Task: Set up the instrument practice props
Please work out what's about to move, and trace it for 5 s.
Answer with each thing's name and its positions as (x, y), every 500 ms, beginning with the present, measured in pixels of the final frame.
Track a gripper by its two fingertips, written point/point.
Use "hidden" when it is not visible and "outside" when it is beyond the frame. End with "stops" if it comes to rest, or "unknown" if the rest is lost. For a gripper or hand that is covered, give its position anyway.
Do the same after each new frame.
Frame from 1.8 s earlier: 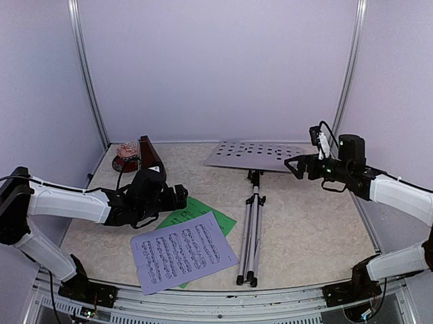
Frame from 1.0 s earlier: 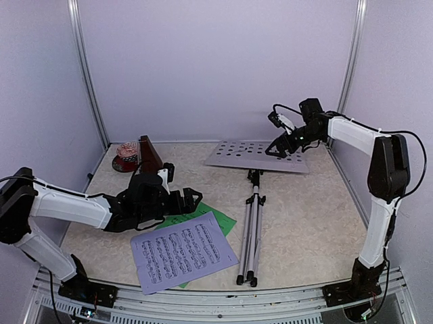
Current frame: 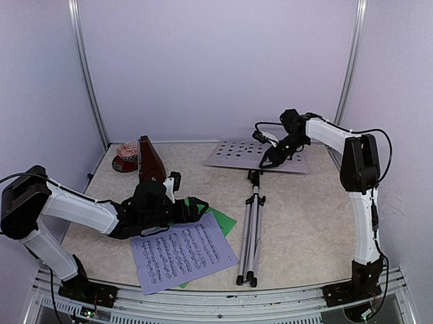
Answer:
white perforated music stand: (255, 192) (255, 192) (255, 185) (254, 176) (254, 167) (242, 136) (238, 103) (242, 85) (241, 89) (241, 92) (240, 93)
purple sheet music: (181, 252) (181, 252) (181, 252) (181, 252) (180, 251) (175, 245) (172, 241) stops
green sheet music: (186, 239) (186, 239) (186, 239) (186, 239) (186, 239) (185, 238) (182, 231) stops
robot's left gripper: (187, 207)/(207, 205) (187, 207)/(208, 205) (187, 207)/(208, 206) (188, 207)/(208, 205) (189, 202)/(209, 200) (181, 177)/(200, 175) (180, 176)/(199, 175) (182, 176)/(202, 178) (191, 180)/(210, 191) (210, 184)/(222, 195) (223, 175)/(228, 180)
robot's right gripper: (260, 168)/(263, 164) (260, 168)/(262, 166) (258, 169)/(258, 169) (261, 165)/(261, 165) (263, 148)/(263, 148) (250, 116)/(250, 116) (235, 97)/(235, 97) (238, 78)/(238, 78) (237, 97)/(237, 97) stops

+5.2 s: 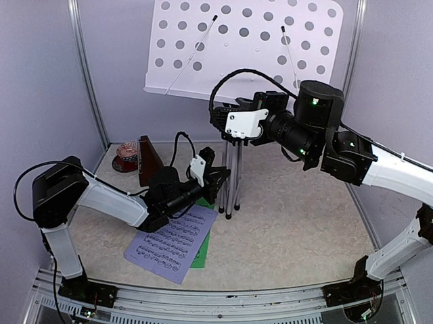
robot's left gripper: (226, 170)/(230, 172) (226, 164)/(235, 172) (224, 155)/(241, 169) (224, 154)/(242, 169) (212, 161)/(228, 175) (220, 151)/(227, 156) (230, 152)/(233, 155) (231, 148)/(233, 150) stops
robot's right gripper: (238, 100)/(238, 99) (239, 100)/(239, 100) (243, 97)/(243, 96) (246, 94)/(246, 94) (240, 97)/(240, 97) (231, 101)/(231, 101) (241, 96)/(241, 96) (240, 96)/(242, 89) (222, 104)/(231, 78) (211, 168)/(222, 127) (260, 193)/(271, 173)

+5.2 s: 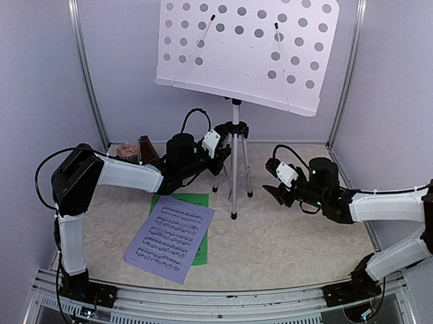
robot's left gripper: (229, 148)/(231, 150) (229, 148)/(231, 150) (228, 148)/(231, 150) (228, 148)/(231, 150) (227, 147)/(229, 149) (229, 145)/(231, 148) (230, 145)/(232, 148) (218, 151)/(226, 160) (207, 164)/(220, 174) (227, 197)/(238, 205) (233, 203)/(234, 204)
robot's right gripper: (263, 187)/(273, 171) (247, 186)/(253, 173) (245, 186)/(250, 175) (244, 183)/(249, 173) (247, 173)/(249, 171) (255, 172)/(257, 169) stops

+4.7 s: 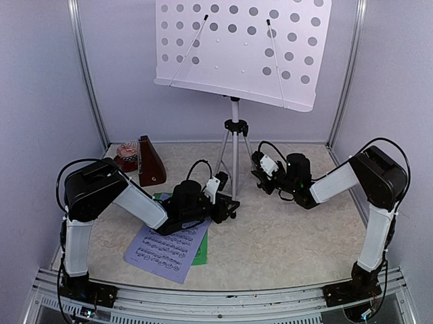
white perforated music stand: (239, 88) (237, 91) (245, 93) (248, 93) (250, 92) (248, 95) (236, 94) (220, 93) (228, 86) (251, 86) (251, 86)
robot's left gripper: (232, 200)/(239, 205) (230, 205)/(231, 207) (222, 211)/(224, 212) (215, 214)/(217, 215) (215, 212)/(216, 213) (219, 216)/(221, 218) (221, 215)/(223, 216) (227, 211)/(229, 212) (234, 205)/(236, 206) (238, 206)/(240, 207) (238, 205)/(240, 207)
robot's right gripper: (253, 172)/(255, 170) (255, 175)/(257, 173) (256, 181)/(258, 179) (258, 185)/(260, 183) (262, 188)/(264, 186) (261, 189)/(264, 187) (257, 181)/(259, 179) (254, 170)/(256, 167) (257, 166)/(258, 164) (260, 169)/(262, 166) (267, 194)/(277, 178)

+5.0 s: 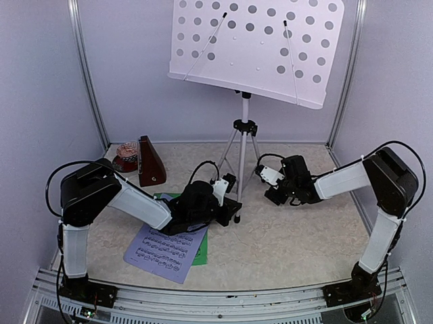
white perforated music stand: (251, 86) (251, 86) (251, 86) (250, 86) (250, 86) (250, 86) (255, 86) (256, 85) (251, 83) (246, 79) (244, 77)
robot's left gripper: (238, 205)/(240, 207) (216, 200)/(229, 210) (201, 159)/(213, 169) (212, 161)/(220, 173) (214, 158)/(223, 171) (216, 161)/(221, 169) (218, 160)/(220, 164) (213, 158)/(215, 161) (210, 153)/(212, 157) (212, 150)/(213, 153) (211, 146)/(212, 149)
robot's right gripper: (267, 193)/(278, 176) (265, 181)/(278, 164) (255, 158)/(267, 143) (253, 162)/(261, 148) (250, 153)/(258, 142) (250, 150)/(254, 144) (252, 148)/(254, 145) (254, 147)/(256, 144) (254, 145)/(255, 142) stops

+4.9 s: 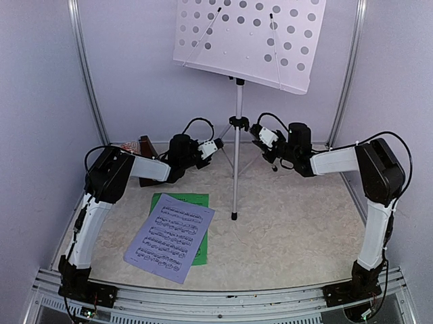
robot's left gripper: (211, 146)/(213, 149) (206, 146)/(209, 150) (195, 149)/(203, 163) (205, 143)/(217, 155) (227, 187)/(237, 195) (234, 196)/(239, 198) (238, 188)/(243, 191) (237, 195)/(244, 197) (235, 196)/(236, 197) (234, 197)/(236, 197) (237, 200)/(239, 200)

